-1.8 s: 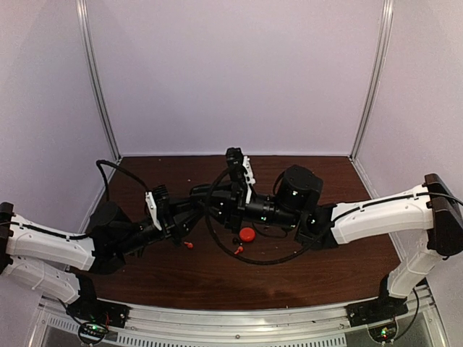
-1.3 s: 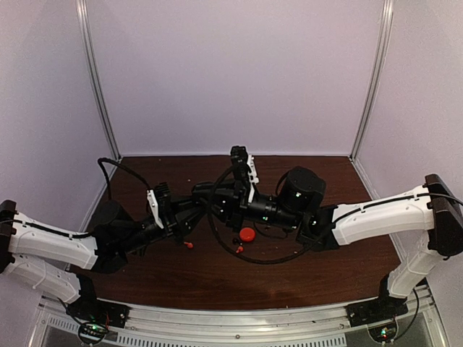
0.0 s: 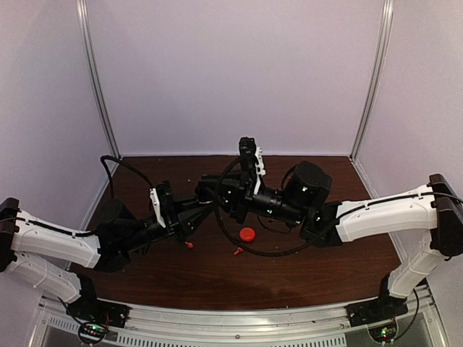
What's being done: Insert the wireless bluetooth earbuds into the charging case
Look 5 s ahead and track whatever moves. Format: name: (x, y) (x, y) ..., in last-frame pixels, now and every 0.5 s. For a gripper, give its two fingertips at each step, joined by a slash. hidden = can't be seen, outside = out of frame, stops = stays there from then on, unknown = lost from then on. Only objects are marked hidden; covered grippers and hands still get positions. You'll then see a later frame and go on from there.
black charging case: (206, 195) (205, 192) (205, 192) (205, 194) (205, 195) (205, 194) (206, 195) (208, 197) (211, 200) (213, 203) (215, 206)
robot's left gripper: (209, 198)/(213, 206) (208, 195)/(212, 203) (208, 194)/(212, 203) (209, 196)/(213, 204) (209, 198)/(213, 206) (208, 196)/(212, 204) (209, 198)/(212, 206) (208, 197)/(212, 205) (211, 202)/(214, 211) (214, 203)/(215, 212) (216, 206)/(217, 216)
robot's right gripper: (201, 181)/(203, 178) (202, 182)/(204, 179) (202, 183)/(204, 179) (200, 187)/(202, 184) (200, 190)/(203, 185) (203, 190)/(207, 183) (203, 192)/(208, 183) (206, 195)/(213, 182) (220, 195)/(225, 180) (233, 198)/(236, 183) (234, 208)/(238, 192)

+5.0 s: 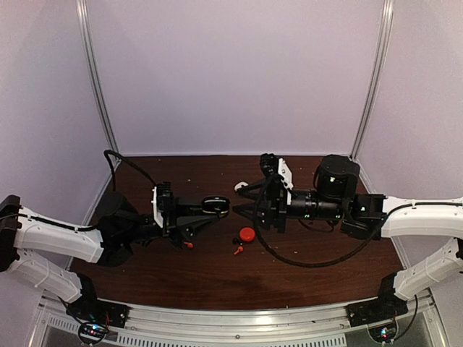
robot's right gripper: (234, 208)/(238, 192) (233, 210)/(236, 193) (231, 208)/(234, 191) (230, 203)/(234, 188) (230, 198)/(235, 183) (240, 196)/(242, 180) (232, 213)/(234, 197) (226, 218)/(230, 202) (224, 216)/(229, 201) stops

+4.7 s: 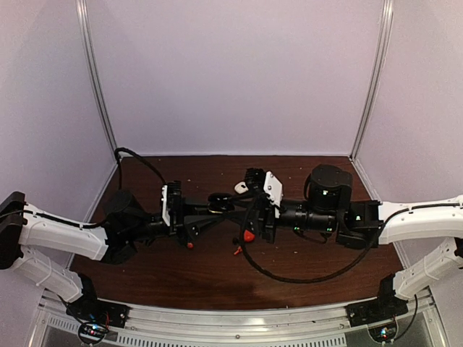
black charging case: (221, 203) (223, 207) (225, 210) (219, 205) (208, 198) (202, 210) (204, 251) (204, 272) (197, 258) (193, 250) (194, 249)
black earbud: (226, 206) hidden hidden (245, 273) (241, 263) (238, 256) (238, 256) (238, 256) (238, 256) hidden hidden
robot's left gripper: (221, 208)/(223, 217) (223, 211)/(224, 220) (224, 214)/(226, 223) (221, 207)/(223, 216) (206, 198)/(210, 205) (197, 202)/(201, 208) (212, 265)/(210, 276) (205, 276)/(202, 287) (195, 252)/(194, 264) (192, 248)/(192, 260) (193, 249)/(193, 260)
robot's right gripper: (223, 215)/(227, 202) (224, 214)/(227, 205) (226, 216)/(227, 211) (230, 207)/(231, 204) (260, 197)/(262, 194) (251, 232)/(256, 224) (251, 243)/(256, 234) (251, 254)/(255, 245) (238, 254)/(242, 245) (234, 261)/(238, 251) (236, 263)/(239, 254)

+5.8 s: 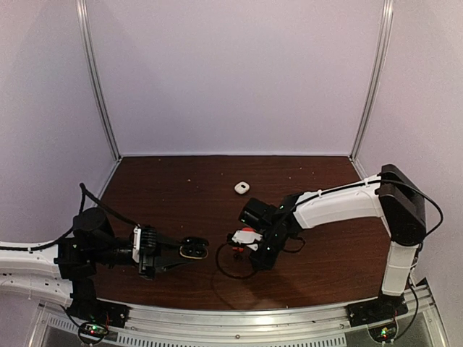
black charging case: (194, 248) (192, 245) (192, 245) (192, 246) (192, 245) (192, 239) (192, 218) (204, 213) (207, 210) stops
black earbud: (238, 256) hidden hidden hidden hidden hidden hidden (221, 187) (206, 202) hidden hidden
robot's left gripper: (193, 247)/(193, 258) (191, 244)/(192, 255) (191, 244)/(191, 255) (191, 245)/(192, 256) (191, 244)/(192, 255) (191, 240)/(191, 250) (190, 219)/(192, 227) (203, 217)/(205, 226) (209, 213)/(210, 222) stops
robot's right gripper: (255, 269)/(258, 264) (236, 261)/(240, 254) (238, 261)/(240, 257) (263, 279)/(267, 271) (264, 279)/(268, 271) (261, 270)/(264, 266) (247, 192)/(251, 188) (223, 185)/(225, 179) (206, 205)/(208, 198) (201, 209)/(203, 202) (198, 208)/(200, 202)

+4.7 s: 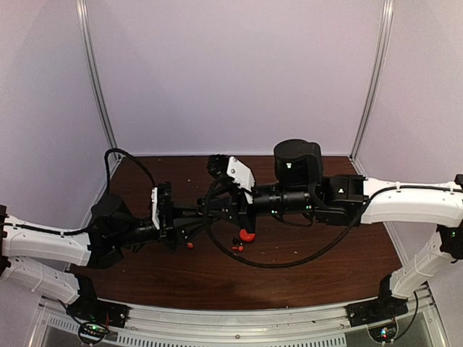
robot's right gripper: (201, 209)/(202, 202) (198, 208)/(200, 202) (195, 215)/(198, 204) (195, 219)/(199, 202) (200, 208)/(206, 188) (196, 192)/(209, 169) (196, 199)/(210, 176) (199, 197)/(214, 174) (194, 203)/(211, 174) (197, 204)/(215, 175) (199, 205)/(218, 177)

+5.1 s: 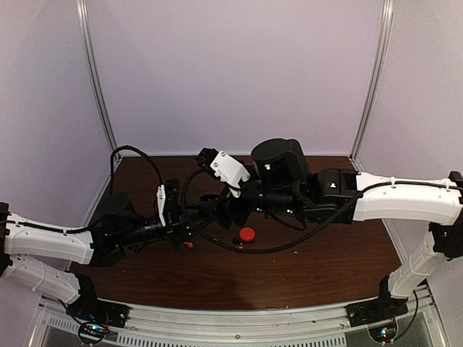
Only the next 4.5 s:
black charging case: (211, 205) (211, 204) (211, 204) (211, 204) (211, 204) (211, 204) (211, 204) (209, 208) (205, 217) (205, 215)
robot's left gripper: (211, 209)/(214, 216) (211, 208)/(213, 215) (210, 208)/(213, 215) (210, 208)/(213, 215) (210, 208)/(213, 215) (210, 208)/(213, 215) (210, 208)/(213, 216) (209, 208)/(211, 216) (205, 219)/(206, 229) (207, 218)/(208, 228)
robot's right gripper: (200, 205)/(219, 177) (207, 207)/(226, 179) (206, 203)/(226, 174) (196, 200)/(219, 171) (198, 201)/(223, 172) (204, 203)/(228, 174) (211, 203)/(234, 174) (219, 204)/(241, 173) (216, 206)/(234, 173) (207, 213)/(223, 179)

